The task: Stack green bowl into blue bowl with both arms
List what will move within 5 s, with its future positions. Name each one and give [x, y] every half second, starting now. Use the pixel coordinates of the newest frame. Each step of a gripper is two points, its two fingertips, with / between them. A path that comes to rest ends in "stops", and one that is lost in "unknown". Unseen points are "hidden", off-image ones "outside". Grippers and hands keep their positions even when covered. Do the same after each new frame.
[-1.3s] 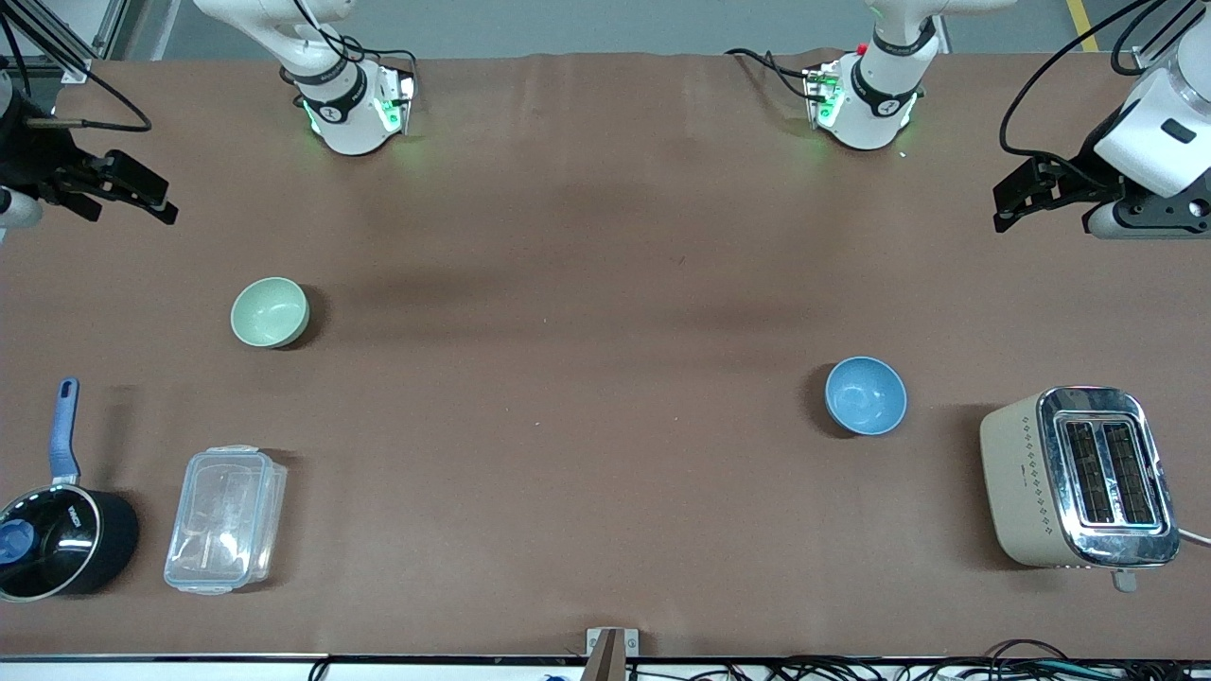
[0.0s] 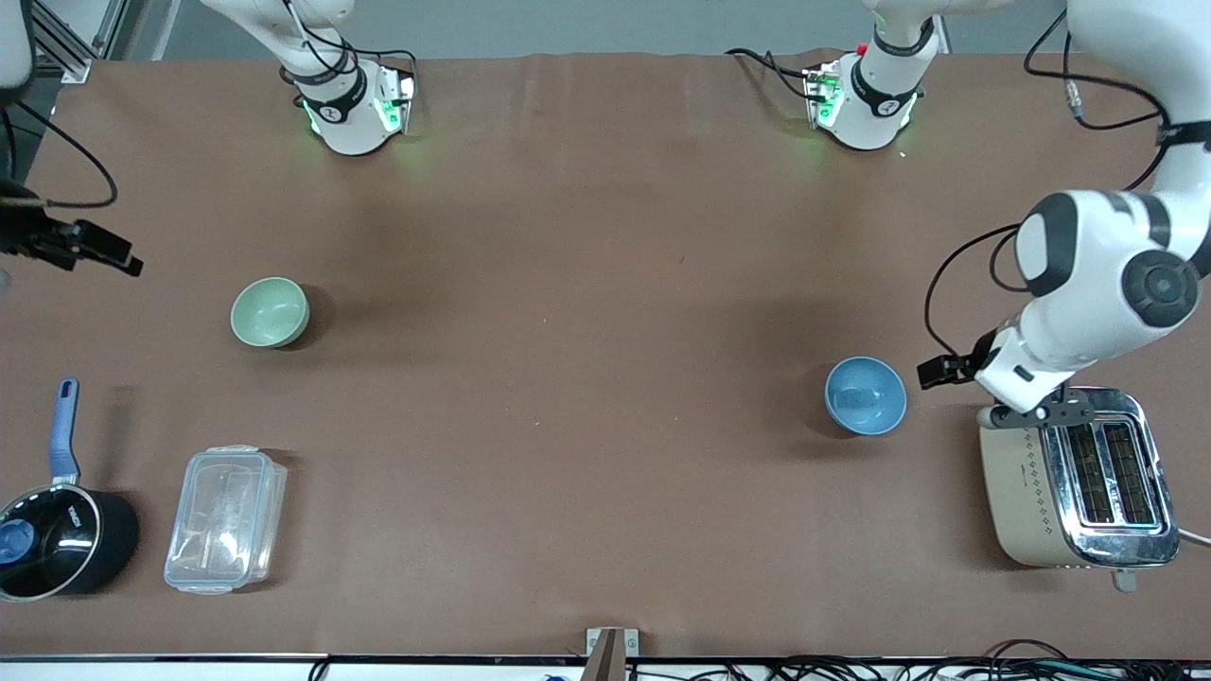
green bowl: [269, 312] [269, 312] [269, 312] [269, 312] [258, 302] [302, 296] [398, 316] [498, 328] [570, 335] [592, 337] [600, 335]
blue bowl: [865, 395] [854, 398] [844, 401] [822, 402] [703, 369] [624, 344] [609, 339] stops
robot's left gripper: [925, 385]/[983, 381] [900, 403]/[940, 400] [903, 403]/[906, 402] [860, 400]/[863, 400] [741, 366]/[744, 365] [646, 328]/[648, 328] [639, 343]/[663, 336] [784, 393]/[842, 367] [995, 358]/[1069, 338] [1069, 298]/[1154, 289] [1052, 230]/[1137, 226]
robot's right gripper: [78, 266]/[139, 271] [159, 297]/[204, 300] [211, 315]/[241, 316] [237, 313]/[251, 313] [238, 301]/[239, 301] [267, 287]/[269, 287] [367, 311]/[369, 312] [476, 320]/[478, 321] [561, 320]/[562, 321] [560, 326]/[562, 327] [573, 317]/[574, 318]

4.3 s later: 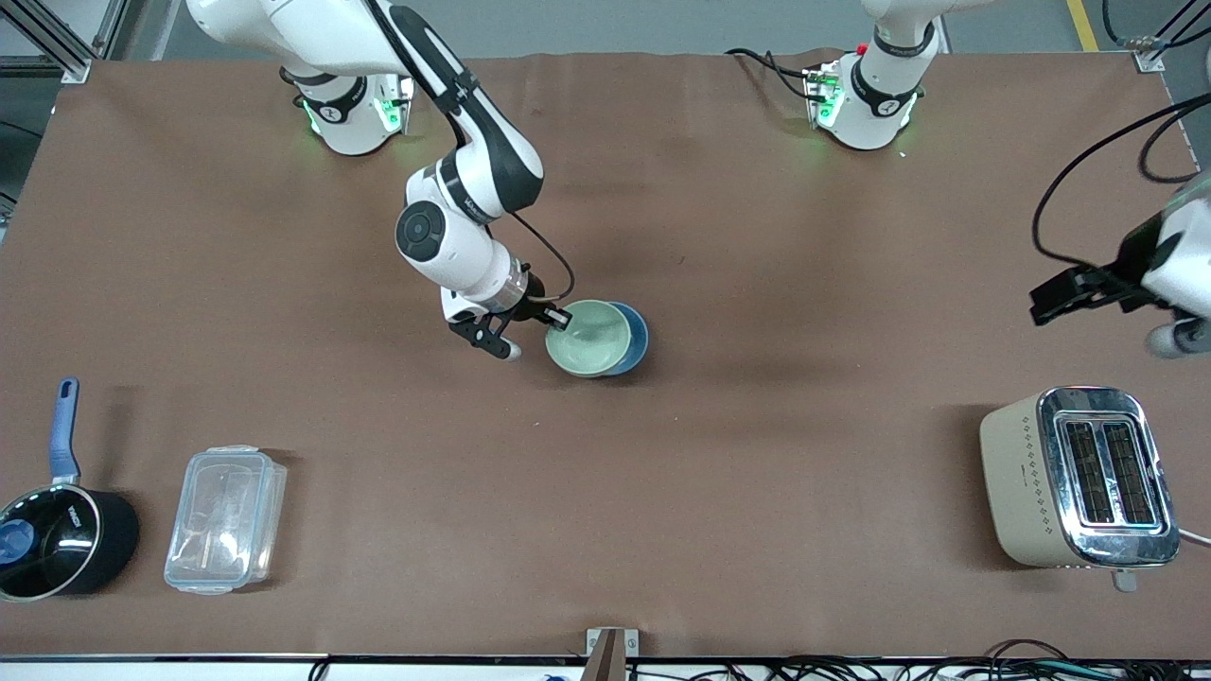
robot's left gripper: [1038, 319]/[1118, 307] [1074, 264]/[1159, 258] [1028, 215]/[1112, 213] [1022, 216]/[1105, 215] [1023, 213]/[1106, 212] [1014, 209]/[1098, 208] stops
robot's right gripper: [562, 324]/[564, 325] [567, 322]/[569, 323] [576, 316]/[578, 317] [586, 316]/[587, 317] [585, 314]/[587, 315] [581, 313]/[585, 315] [572, 315]/[596, 330] [468, 343]/[509, 369] [274, 297]/[327, 316] [97, 217]/[163, 227] [73, 227]/[145, 232]

